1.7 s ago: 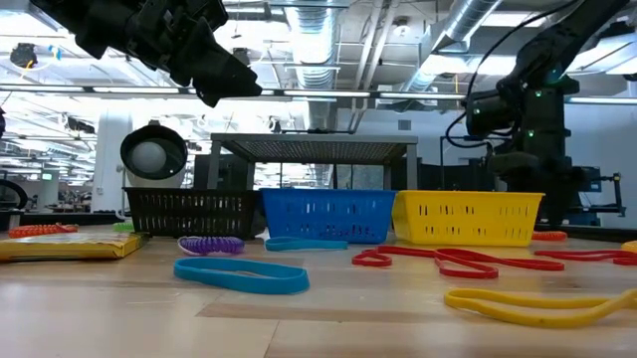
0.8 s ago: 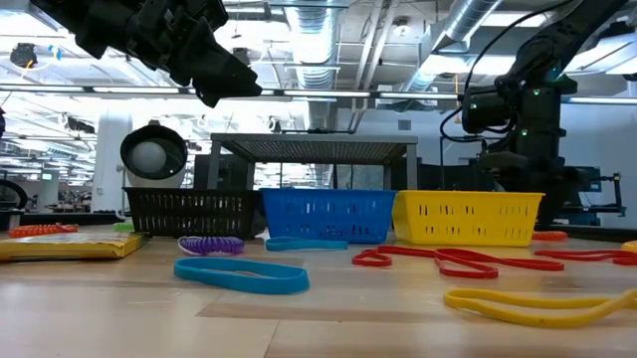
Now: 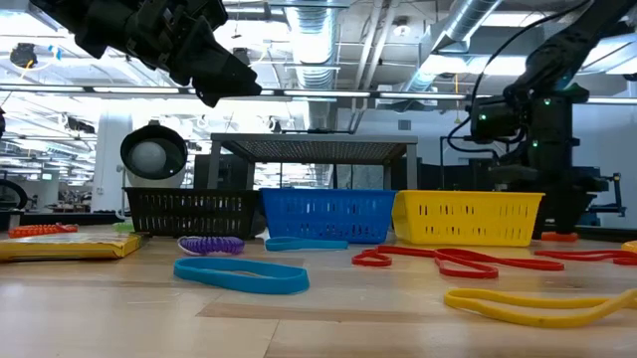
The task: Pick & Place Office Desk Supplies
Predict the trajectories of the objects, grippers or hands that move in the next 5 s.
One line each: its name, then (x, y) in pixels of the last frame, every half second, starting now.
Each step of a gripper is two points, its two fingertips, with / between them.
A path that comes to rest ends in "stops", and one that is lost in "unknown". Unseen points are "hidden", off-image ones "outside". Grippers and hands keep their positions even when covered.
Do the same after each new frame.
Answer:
red-orange spiral coil band: (558, 237) (557, 236) (555, 236) (543, 231) (527, 216) (504, 190) (476, 175) (452, 172) hidden hidden hidden
robot's right gripper: (536, 243)/(562, 245) (540, 246)/(559, 246) (547, 245)/(550, 245) (546, 244)/(546, 244) (523, 216)/(523, 216) (499, 182)/(499, 182) (461, 159)/(461, 159) (445, 166)/(445, 166) (448, 228)/(449, 228) (444, 228)/(446, 229) (429, 194)/(432, 198)

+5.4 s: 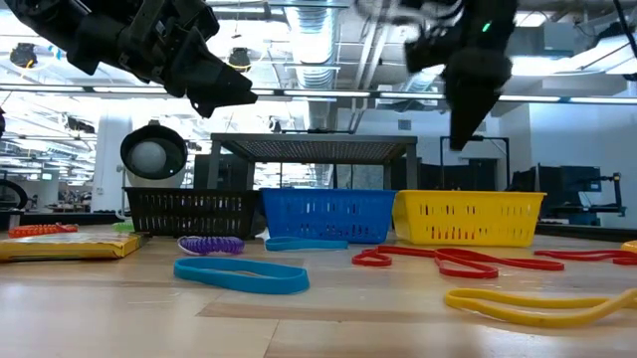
robot's left gripper: (256, 97)/(250, 86) (256, 97)/(250, 86) (255, 81)/(246, 66) (253, 54)/(241, 35) (252, 49)/(240, 29) (258, 24)/(245, 5) (252, 15)/outside (249, 10)/outside stops
robot's right gripper: (454, 150)/(453, 148) (516, 46)/(511, 67) (567, 80)/(553, 105) (515, 102)/(505, 126) outside/(427, 15) (446, 39)/(441, 76) (563, 115)/(542, 134) (609, 209)/(590, 211) (632, 245)/(613, 240) (617, 253)/(602, 247) (615, 260)/(604, 256)

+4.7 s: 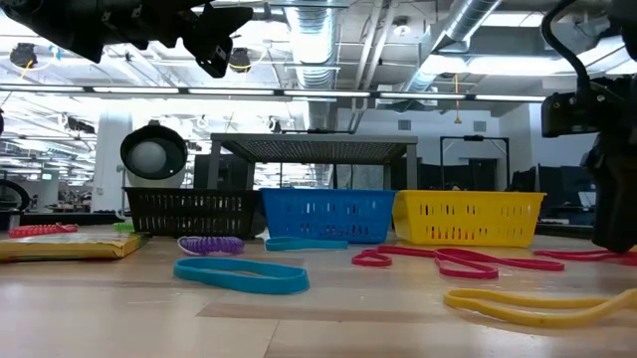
red rubber band: (603, 256) (603, 256) (598, 250) (591, 244) (552, 210) (492, 162) (431, 118) (407, 97) (383, 76) (368, 64) (367, 66)
robot's left gripper: (249, 10)/outside (248, 12)/outside (248, 12)/outside (248, 12)/outside (248, 12)/outside (250, 18)/outside (256, 41)/(245, 22) (284, 49)/(276, 28) (324, 37)/(318, 12) (324, 45)/(320, 20) (324, 58)/(320, 34)
robot's right gripper: (616, 253)/(603, 248) (617, 263)/(607, 259) (616, 264)/(616, 264) (590, 233)/(590, 233) (532, 187)/(532, 187) (478, 140)/(478, 140) (404, 89)/(404, 89) (371, 52)/(371, 52) stops

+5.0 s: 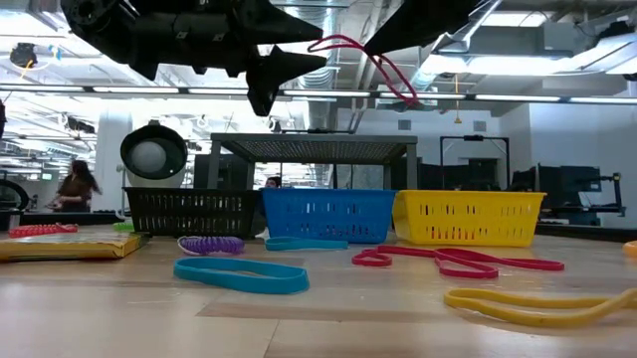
red rubber band: (367, 66) (364, 70) (358, 57) (338, 101) (315, 85) (305, 78) (304, 86) (332, 102) (340, 130) (344, 150) (351, 163)
robot's left gripper: (324, 58)/(320, 34) (321, 57)/(319, 45) (321, 54)/(321, 54) (323, 61)/(323, 61) (307, 11)/(307, 11) (302, 20)/(302, 20) (303, 33)/(303, 32) (342, 54)/(342, 54) (344, 79)/(344, 79) (341, 95)/(341, 94) (351, 127)/(351, 127)
robot's right gripper: (366, 51)/(366, 51) (364, 50)/(364, 50) (356, 36)/(356, 36) (351, 42)/(353, 52) (350, 30)/(358, 40) (361, 22)/(369, 34) outside outside outside/(480, 32) stops

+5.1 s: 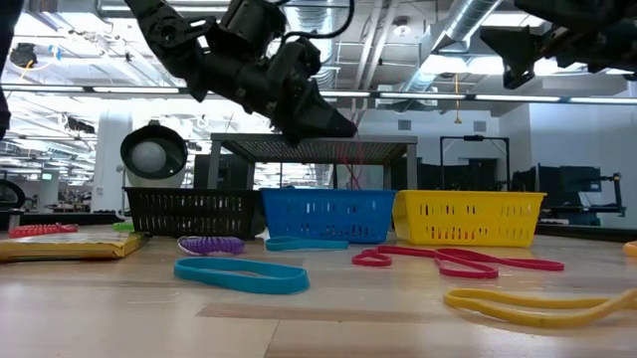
red rubber band: (352, 165) (356, 173) (354, 179) (351, 184) (347, 191) hidden hidden (353, 184) hidden hidden hidden
robot's left gripper: (354, 131)/(354, 131) (355, 143)/(355, 142) (348, 155)/(348, 155) (341, 165)/(342, 165) (335, 177)/(335, 177) (350, 207)/(350, 207) (349, 209)/(351, 207) (358, 173)/(361, 163) (340, 171)/(343, 166) (353, 157)/(354, 149) (344, 65)/(342, 48)
robot's right gripper: (513, 2)/(481, 34) (512, 10)/(481, 41) (512, 10)/(481, 41) (512, 10)/(481, 41) (512, 10)/(481, 41) (508, 20)/(478, 51) (499, 30)/(470, 60) (498, 29)/(469, 59) (498, 29)/(468, 59) (497, 10)/(468, 44) (497, 9)/(468, 45)

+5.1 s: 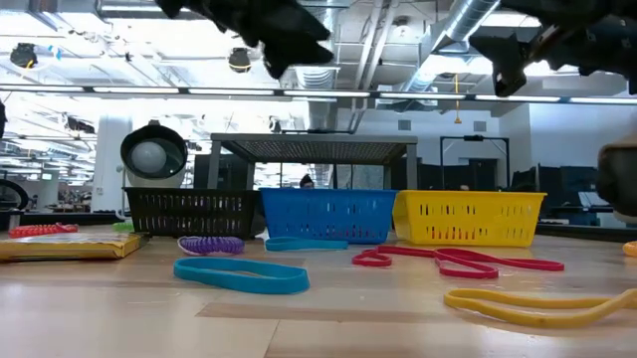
yellow-orange spiral coil band: (634, 250) (634, 250) (634, 250) (634, 250) hidden hidden hidden hidden hidden (551, 121) (515, 105)
robot's left gripper: (330, 53)/(326, 35) (263, 9)/outside (244, 18)/outside (244, 20)/outside (244, 21)/outside (244, 22)/outside (244, 22)/outside (244, 22)/outside (246, 16)/outside (266, 46)/(253, 22) (295, 71)/(289, 47)
robot's right gripper: outside/(468, 37) (507, 3)/(479, 46) (584, 147)/(574, 166) outside/(635, 209) outside outside outside outside (601, 170)/(600, 170) (538, 122)/(538, 122) (486, 109)/(486, 109)

